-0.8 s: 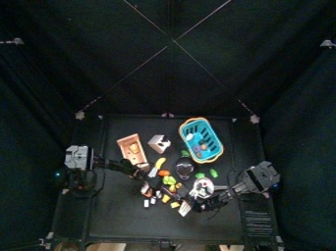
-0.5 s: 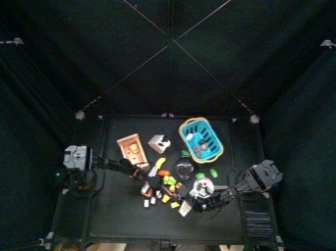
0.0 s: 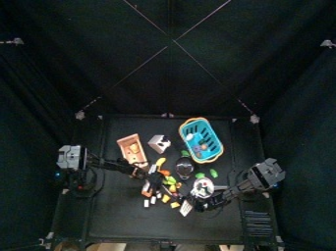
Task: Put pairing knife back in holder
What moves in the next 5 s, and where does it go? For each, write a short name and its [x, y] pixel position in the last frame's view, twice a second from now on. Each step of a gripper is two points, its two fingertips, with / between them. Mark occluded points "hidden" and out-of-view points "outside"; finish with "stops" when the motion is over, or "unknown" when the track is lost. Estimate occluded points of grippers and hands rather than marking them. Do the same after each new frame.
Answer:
paring knife with black handle: [172, 194] [172, 194] [173, 194] [173, 193] [176, 180] [179, 167] [182, 155] [183, 148] [180, 145] [176, 143] [175, 143]
left gripper: [168, 181]/[160, 190] [163, 177]/[159, 186] [162, 176]/[158, 185] [154, 171]/[156, 184] [151, 167]/[151, 179] [148, 163]/[146, 173] [147, 162]/[144, 171] [147, 162]/[144, 171] [143, 161]/[142, 169] [140, 159]/[140, 168] [140, 158]/[140, 167]
right gripper: [176, 199]/[178, 197] [177, 199]/[179, 197] [178, 199]/[180, 197] [178, 199]/[180, 197] [181, 185]/[182, 183] [183, 172]/[185, 170] [185, 159]/[187, 157] [186, 151]/[188, 149] [183, 147]/[184, 145] [180, 145]/[181, 143] [179, 145]/[180, 143]

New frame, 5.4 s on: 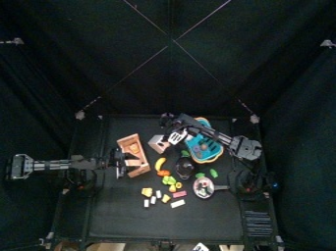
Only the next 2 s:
paring knife with black handle: [175, 143] [174, 143] [172, 143] [169, 143] [168, 143]
right gripper: [179, 145]/[180, 143] [178, 145]/[179, 143] [176, 145]/[177, 143] [174, 145]/[175, 143] [172, 144]/[173, 142]

